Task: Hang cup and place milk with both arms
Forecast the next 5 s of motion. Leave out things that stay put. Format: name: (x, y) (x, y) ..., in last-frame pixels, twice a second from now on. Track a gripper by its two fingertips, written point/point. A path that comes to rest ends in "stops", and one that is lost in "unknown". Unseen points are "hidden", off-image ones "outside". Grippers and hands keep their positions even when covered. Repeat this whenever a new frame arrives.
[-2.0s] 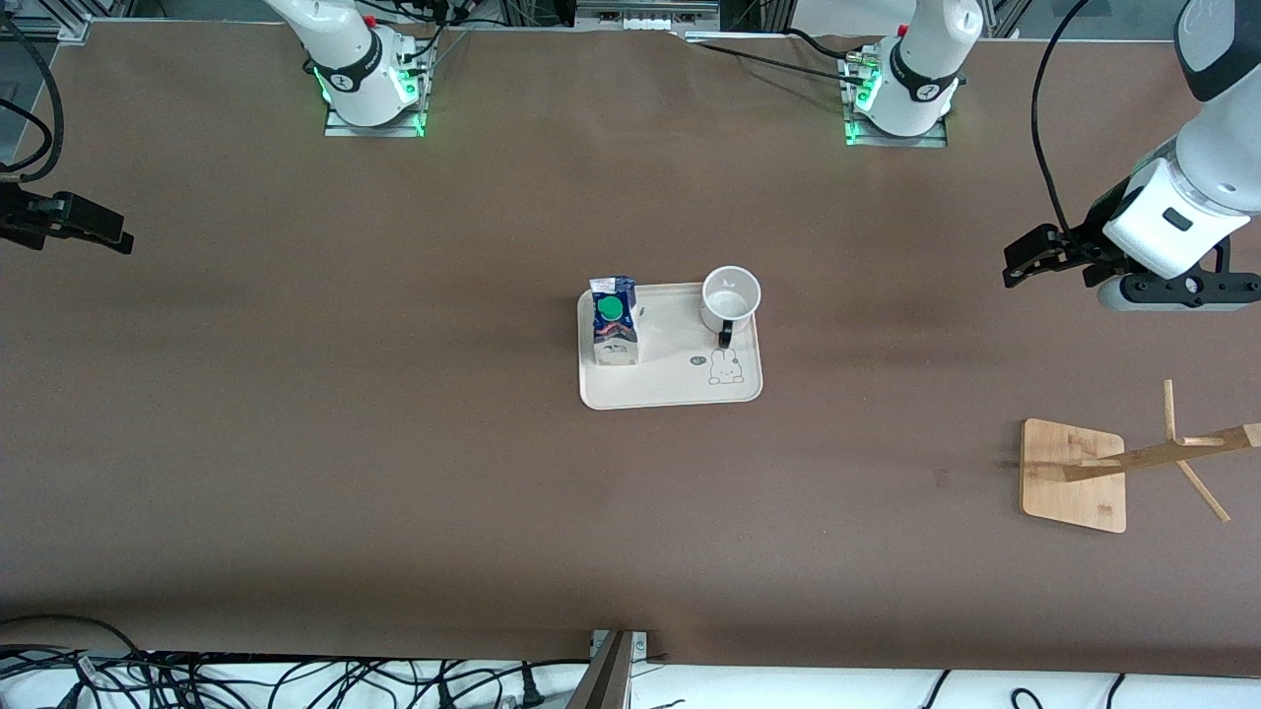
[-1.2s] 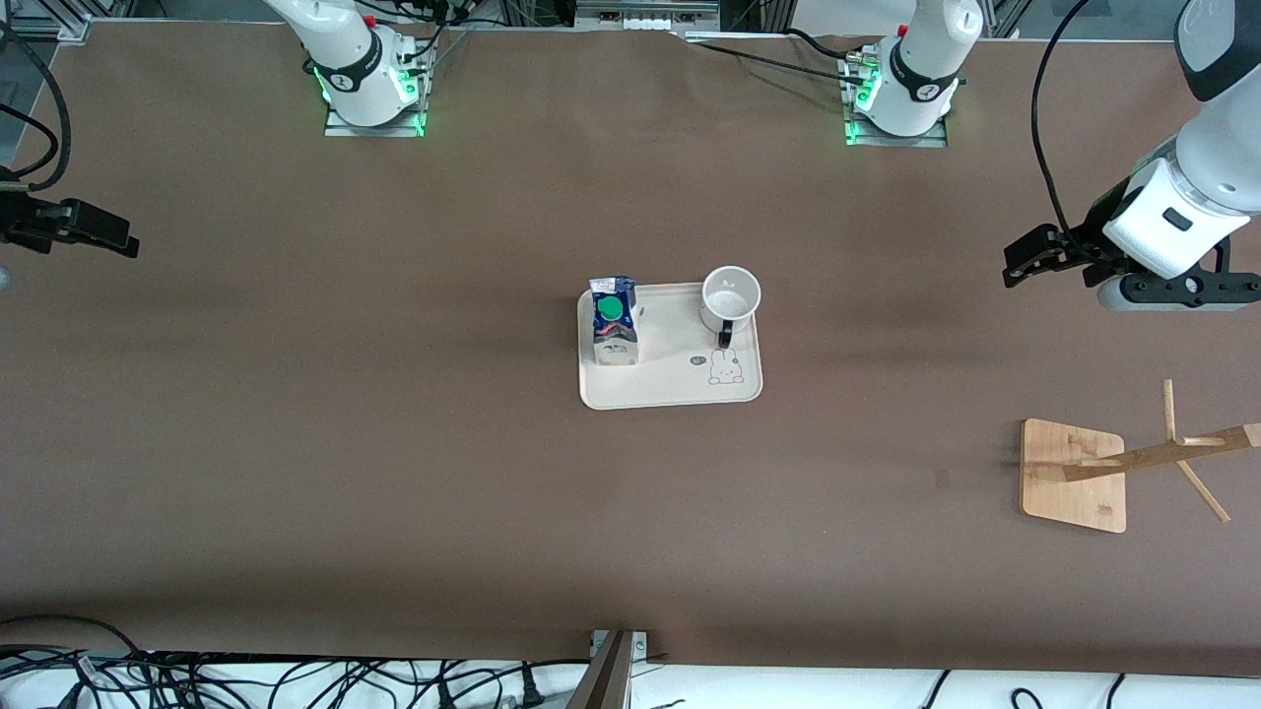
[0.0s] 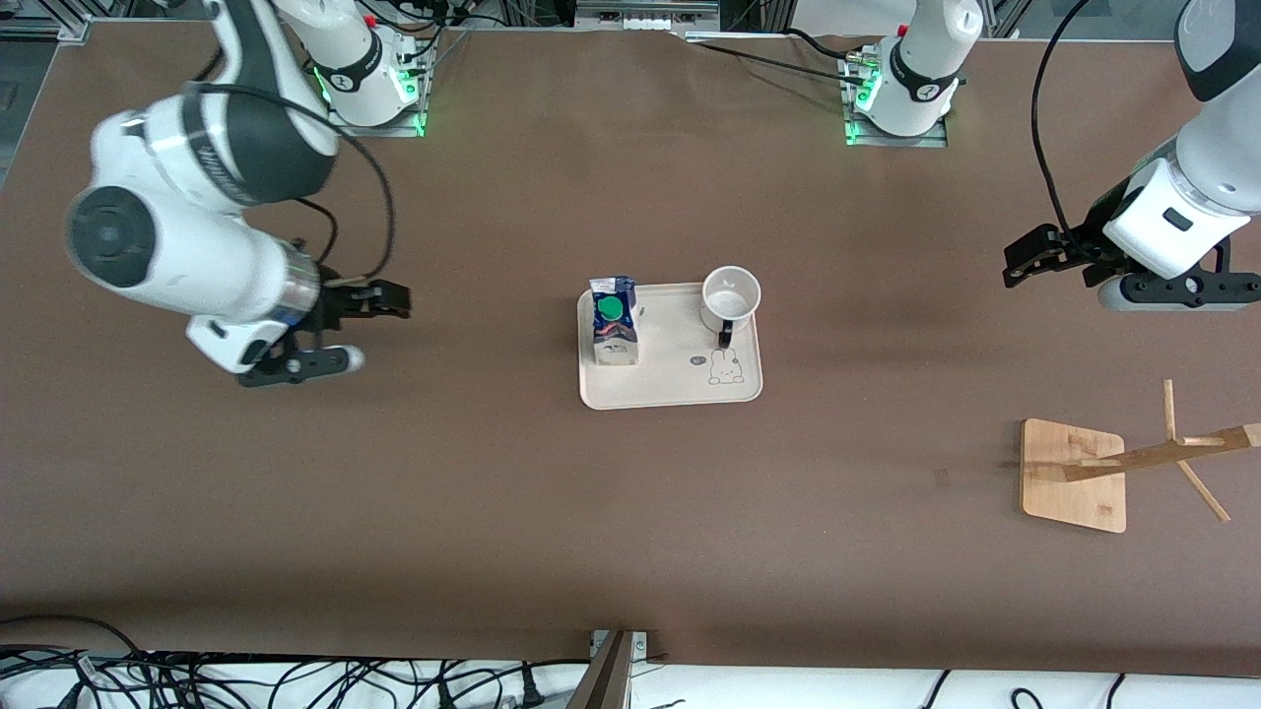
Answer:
robot's right gripper: (338, 323)/(402, 312) (453, 304)/(516, 301) (522, 301)/(585, 304) (545, 302)/(606, 307) (557, 303)/(617, 308) (578, 297)/(638, 300) (578, 306)/(637, 310) (581, 304)/(639, 308) (595, 299)/(641, 301) (601, 301)/(633, 303) (578, 284)/(614, 286)

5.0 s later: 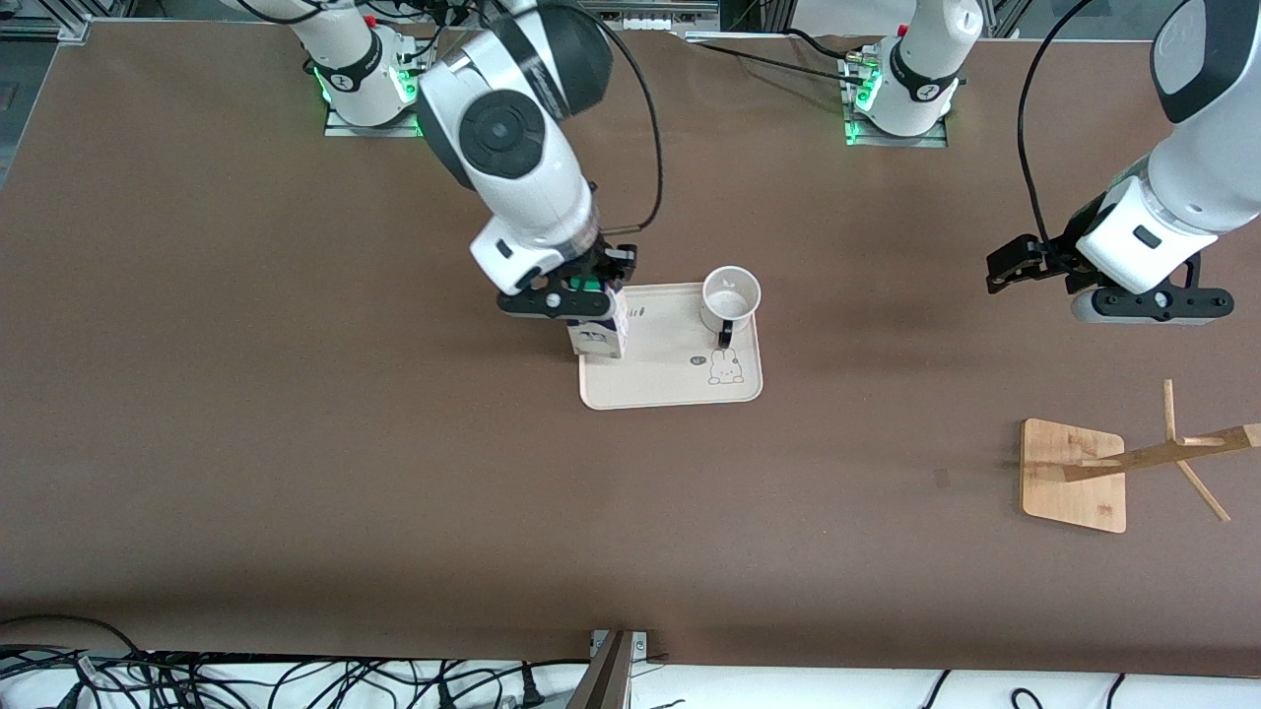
blue and white milk carton: (593, 313) (485, 325) (337, 327) (296, 327) (288, 340) stops
white cup with black handle: (731, 301) (731, 301) (731, 301) (731, 301) (731, 301) (733, 302) (774, 316) (936, 362) (1047, 383) (1096, 386) (1124, 399)
robot's left gripper: (991, 286)/(1064, 287) (897, 303)/(963, 307) (752, 304)/(814, 303) (687, 297)/(741, 297) (675, 295)/(725, 297) (695, 294)/(707, 294) (740, 307)/(744, 307) (919, 340)/(924, 340) (1058, 358)/(1064, 359) (1103, 360)/(1108, 361) (1110, 370)/(1115, 370)
robot's right gripper: (573, 282)/(610, 283) (450, 294)/(489, 295) (271, 306)/(310, 302) (244, 310)/(280, 308) (248, 329)/(284, 327) (257, 332)/(291, 331) (233, 330)/(290, 328) (129, 284)/(196, 284) (41, 261)/(124, 265) (57, 254)/(135, 259) (63, 223)/(139, 233)

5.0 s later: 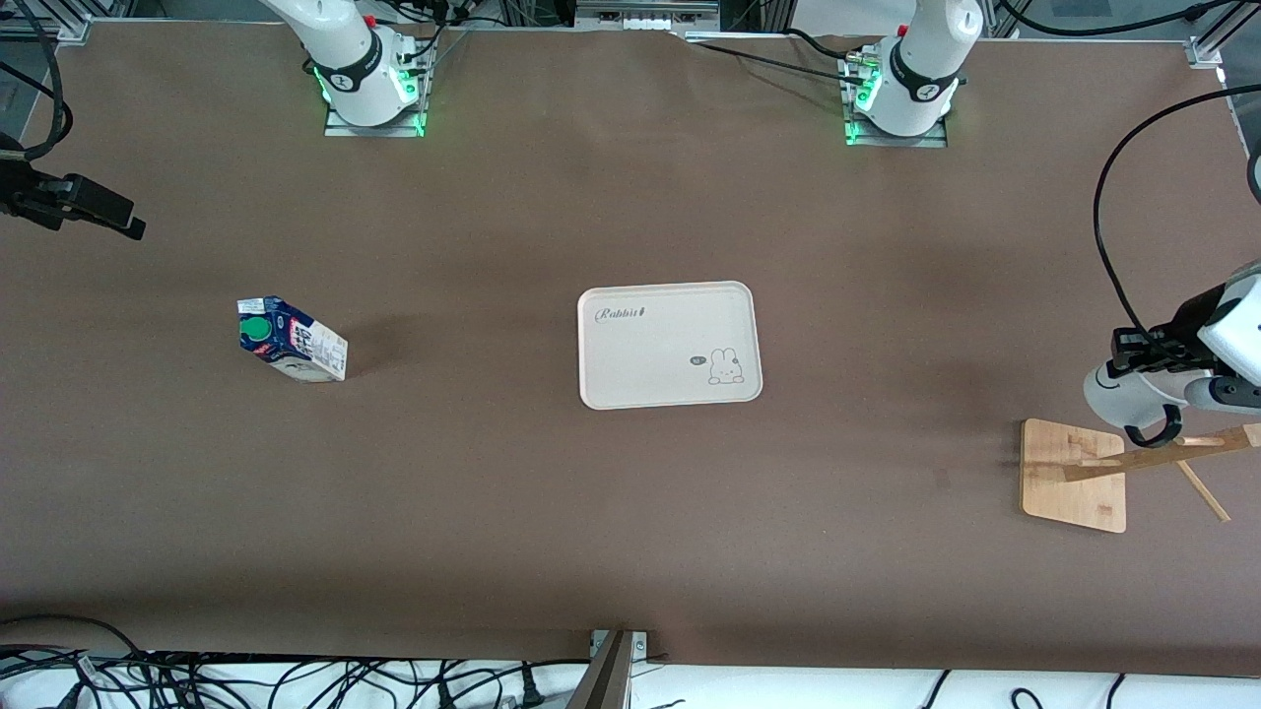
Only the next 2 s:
white cup with black handle: (1125, 400) (1145, 411) (1155, 419) (1156, 436) (1160, 459)
robot's left gripper: (1111, 371)/(1116, 371) (1127, 385)/(1132, 386) (1149, 384)/(1154, 384) (1128, 379)/(1170, 388) (1081, 291)/(1156, 318)

